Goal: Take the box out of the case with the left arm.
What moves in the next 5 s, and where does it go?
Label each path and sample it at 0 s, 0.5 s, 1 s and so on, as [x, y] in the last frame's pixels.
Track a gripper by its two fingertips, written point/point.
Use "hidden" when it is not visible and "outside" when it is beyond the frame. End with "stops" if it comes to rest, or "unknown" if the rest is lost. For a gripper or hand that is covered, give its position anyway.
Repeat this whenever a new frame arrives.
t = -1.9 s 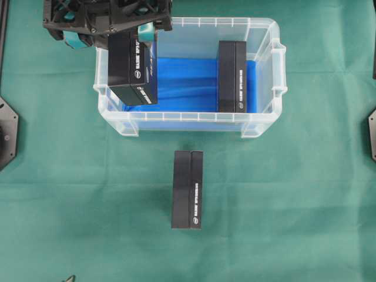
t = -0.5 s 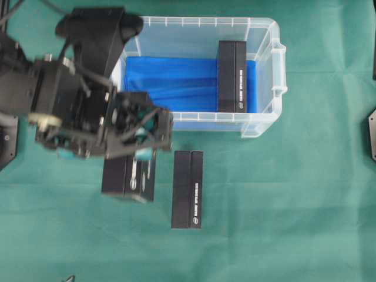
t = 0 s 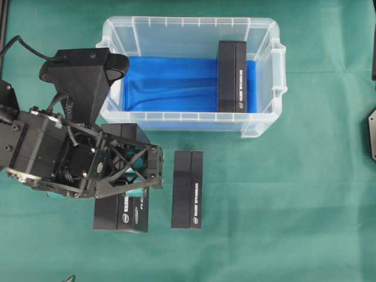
black RealSense box: [122, 177] [119, 175] [123, 177] [133, 182] [135, 184] stops
robot's left gripper: [100, 174]/[134, 174] [98, 173]/[131, 173] [111, 179]/[138, 178] [120, 186]/[144, 184] [121, 189]/[146, 188] [122, 188]/[149, 189] [113, 187]/[153, 188] [98, 178]/[143, 180] [88, 171]/[136, 173] [44, 170]/[91, 175] [12, 158]/[59, 161]

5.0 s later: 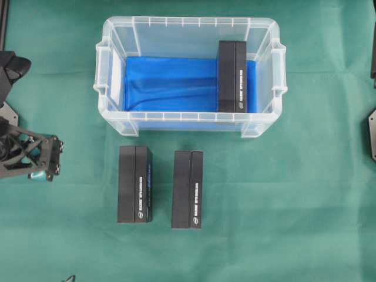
robot's left gripper: [12, 158]/[59, 161] [16, 104]/[61, 107] [11, 60]/[56, 61] [12, 60]/[57, 62] [61, 51]/[105, 52] [135, 44]/[181, 47] [200, 53]/[247, 57] [223, 65]/[269, 72] stops

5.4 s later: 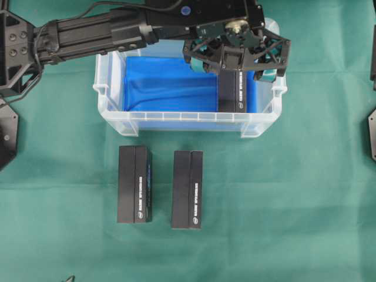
black RealSense box: [232, 78] [232, 78] [232, 78] [232, 78] [232, 78] [232, 78] [234, 72] [242, 64] [243, 57] stops
robot's left gripper: [217, 68]/[262, 75] [217, 68]/[259, 73] [216, 70]/[256, 74] [216, 75]/[255, 78] [220, 77]/[250, 78] [222, 78]/[248, 77] [220, 71]/[247, 69] [232, 56]/[263, 54] [229, 46]/[263, 44] stops

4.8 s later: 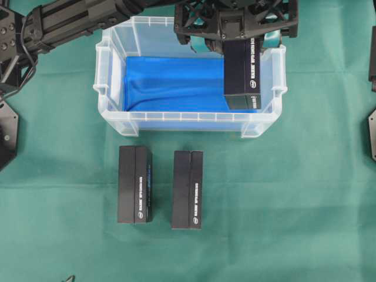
black RealSense box: [242, 56] [243, 61] [247, 93] [246, 168] [241, 184] [240, 182] [231, 181] [227, 184] [226, 189] [230, 189] [231, 189]
robot's left gripper: [228, 46]/[261, 44] [228, 46]/[261, 44] [233, 75]/[266, 74] [230, 161]/[266, 161] [226, 179]/[261, 180] [229, 179]/[259, 180] [221, 179]/[247, 179] [219, 182]/[245, 183] [219, 186]/[245, 188] [213, 187]/[250, 189] [211, 186]/[252, 188]

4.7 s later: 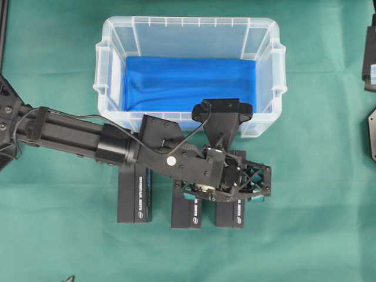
robot's left gripper: [212, 187]/[254, 188] [210, 186]/[252, 187] [220, 181]/[264, 183] [216, 177]/[261, 179] [170, 174]/[215, 177] [66, 174]/[106, 176] [9, 160]/[47, 163] [12, 142]/[50, 143] [16, 85]/[54, 85] [12, 61]/[50, 60] [9, 60]/[47, 59]

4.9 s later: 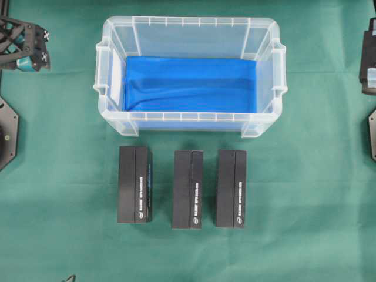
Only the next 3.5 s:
robot's left gripper: [10, 61]/[48, 60] [0, 62]/[37, 60] outside/[36, 61] outside/[36, 61] [2, 65]/[40, 64] stops

